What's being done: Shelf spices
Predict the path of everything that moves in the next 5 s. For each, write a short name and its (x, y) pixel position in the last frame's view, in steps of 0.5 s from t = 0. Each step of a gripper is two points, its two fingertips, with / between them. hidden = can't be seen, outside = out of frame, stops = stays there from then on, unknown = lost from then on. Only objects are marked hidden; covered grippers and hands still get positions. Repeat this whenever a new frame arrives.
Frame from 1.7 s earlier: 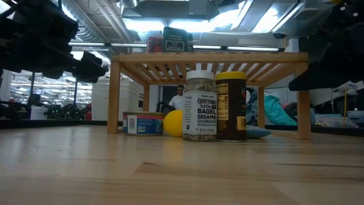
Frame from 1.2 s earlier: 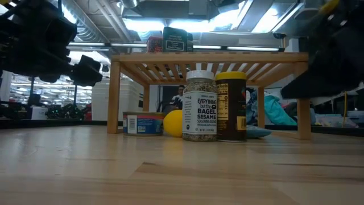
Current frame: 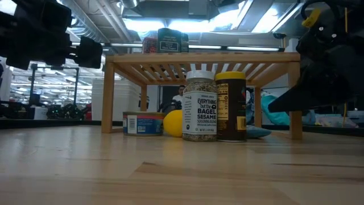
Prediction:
wooden slatted rack: (201, 91) (200, 91) (198, 91) (198, 91) (198, 91) (198, 91) (198, 91) (194, 91) (188, 92) (184, 92) (180, 92)
dark green spice tin: (169, 42) (167, 42) (166, 43) (166, 43) (166, 43) (166, 43) (166, 43) (162, 43) (156, 44) (152, 44) (149, 45)
red spice tin: (151, 48) (150, 48) (149, 49) (148, 49) (148, 49) (148, 49) (148, 49) (146, 50) (141, 50) (138, 51) (136, 51)
green-labelled spice bottle: (182, 46) (181, 46) (179, 46) (179, 46) (179, 46) (179, 46) (179, 46) (177, 46) (172, 46) (169, 47) (166, 47)
robot's left gripper: (102, 52)/(71, 44) (95, 72)/(64, 60) (61, 93)/(21, 80) (64, 50)/(23, 33) (62, 23)/(19, 4) stops
robot's right gripper: (267, 105)/(267, 107) (264, 98)/(265, 102) (265, 97)/(264, 101) (263, 92)/(262, 97) (263, 91)/(262, 96) (263, 92)/(262, 97) (262, 91)/(262, 96) (254, 98)/(256, 101) (241, 101)/(244, 106) (235, 100)/(239, 106) (231, 97)/(235, 104)

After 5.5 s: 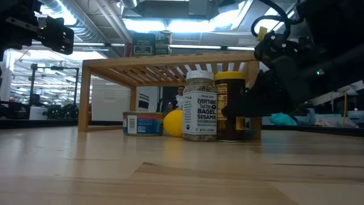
brown canister with yellow lid: (230, 106) (230, 106) (230, 106) (234, 71) (227, 26) (204, 15) (185, 32) (183, 38) (181, 42) stops
robot's right gripper: (221, 109)/(226, 112) (221, 111)/(226, 112) (225, 111)/(228, 111) (233, 80)/(236, 85) (223, 27)/(227, 37) (200, 11)/(207, 16) (181, 29)/(188, 35) (178, 43)/(184, 48) (178, 45)/(185, 49) (175, 43)/(185, 50) (175, 42)/(186, 51)

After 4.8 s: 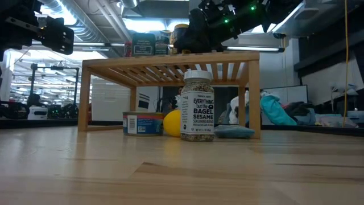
brown canister with yellow lid: (181, 43) (180, 42) (176, 38) (174, 36) (173, 35) (174, 37) (177, 41) (180, 44) (180, 44) (175, 42) (174, 41)
robot's right gripper: (175, 43)/(186, 50) (173, 40)/(184, 51) (170, 28)/(181, 42) (169, 22)/(180, 38) (169, 22)/(181, 36) (172, 32)/(183, 44) (166, 47)/(177, 55) (172, 52)/(182, 58) (171, 51)/(182, 59) (165, 48)/(174, 56) (163, 46)/(174, 55)

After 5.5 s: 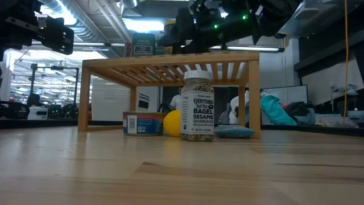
wooden slatted rack: (175, 92) (175, 92) (175, 92) (176, 92) (184, 94) (190, 96) stops
brown canister with yellow lid: (172, 40) (173, 38) (173, 38) (175, 38) (185, 41) (192, 44) stops
dark green spice tin: (144, 46) (144, 46) (144, 46) (144, 46) (155, 48) (162, 49) stops
red spice tin: (132, 52) (132, 52) (132, 52) (133, 52) (141, 53) (146, 54) stops
green-labelled spice bottle: (162, 47) (162, 47) (162, 47) (163, 47) (170, 49) (175, 51) stops
robot's right gripper: (158, 39)/(172, 52) (170, 30)/(188, 38) (180, 30)/(199, 40) (192, 54)/(212, 59) (204, 63)/(225, 61) (216, 70)/(236, 63) (214, 56)/(234, 51) (224, 22)/(236, 33) (215, 63)/(224, 68) (206, 84)/(211, 87) (195, 91)/(193, 100)

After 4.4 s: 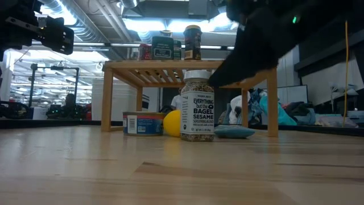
bagel seasoning jar with white lid: (197, 106) (197, 106) (196, 106) (194, 95) (199, 57) (221, 28) (223, 38) (222, 42) stops
robot's right gripper: (207, 77)/(213, 80) (197, 89)/(197, 97) (191, 92)/(190, 99) (190, 88)/(190, 92) (195, 45)/(196, 52) (220, 11)/(223, 17) (221, 31)/(222, 35) (222, 34)/(222, 39) (220, 33)/(221, 40) (218, 19)/(218, 29) outside/(240, 8)

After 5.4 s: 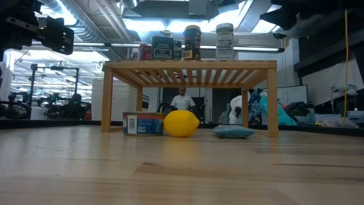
robot's right gripper: outside/(261, 14) (287, 17)/(277, 32) (290, 41)/(279, 52) (291, 50)/(280, 60) (291, 57)/(281, 67) (292, 58)/(282, 67) (300, 48)/(285, 58) (313, 30)/(289, 45) (308, 26)/(286, 44) (304, 35)/(285, 52) (304, 46)/(286, 60)

